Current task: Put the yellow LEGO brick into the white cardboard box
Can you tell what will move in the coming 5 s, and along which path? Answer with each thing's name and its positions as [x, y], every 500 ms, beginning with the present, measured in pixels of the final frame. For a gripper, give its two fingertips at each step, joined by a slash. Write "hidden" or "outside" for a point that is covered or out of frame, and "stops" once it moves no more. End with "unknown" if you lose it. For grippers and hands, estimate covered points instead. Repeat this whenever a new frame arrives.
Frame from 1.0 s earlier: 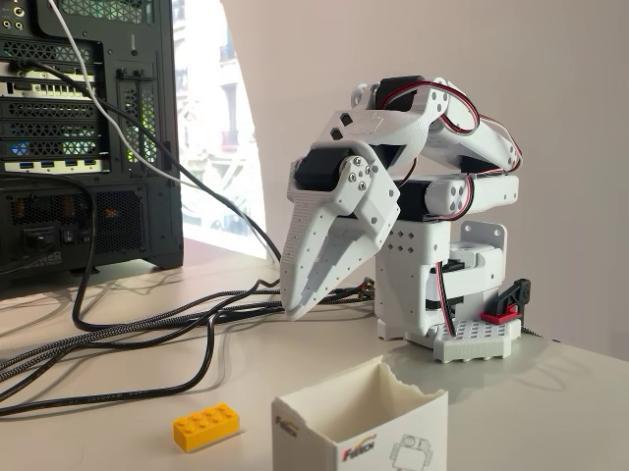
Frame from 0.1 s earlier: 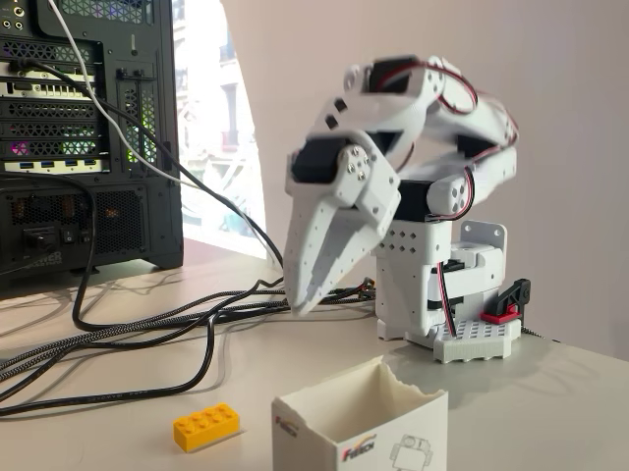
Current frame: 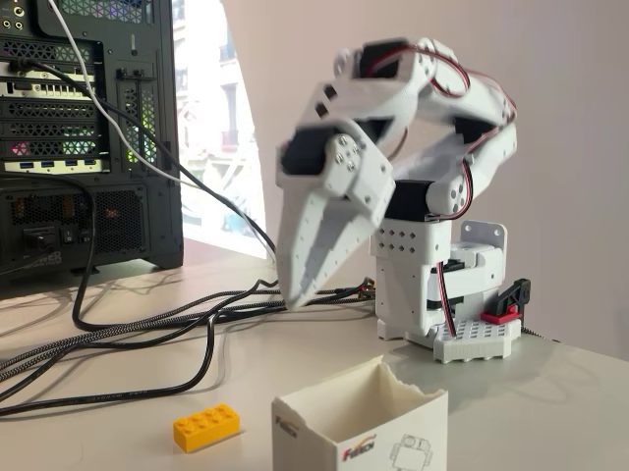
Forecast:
yellow LEGO brick: [206, 427] [206, 427] [206, 427] [206, 427] [206, 427] [204, 428] [200, 427] [197, 427] [204, 430] [208, 407] [232, 363]
gripper: [288, 302]/[287, 302] [229, 356]/[219, 353] [227, 395]/[150, 369] [246, 419]/[181, 400] [229, 411]/[229, 411] [216, 422]/[151, 399] [233, 426]/[166, 396] [226, 444]/[178, 414] [219, 452]/[202, 441] [223, 440]/[203, 430] [218, 351]/[192, 343]

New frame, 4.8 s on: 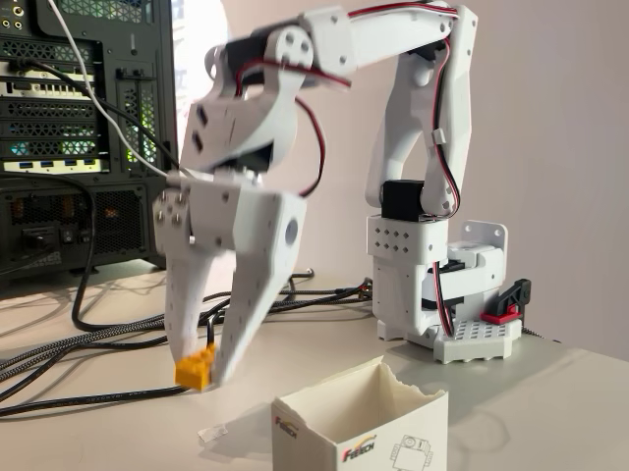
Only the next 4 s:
yellow LEGO brick: [200, 366] [279, 360] [357, 353] hidden hidden hidden hidden hidden hidden
gripper: [213, 384]/[190, 376] [279, 354]/[247, 346] [372, 373]/[335, 367] [375, 369]/[313, 359] [347, 334]/[346, 333] [250, 300]/[250, 300] [267, 295]/[267, 295] [275, 305]/[275, 305] [274, 305]/[274, 305]

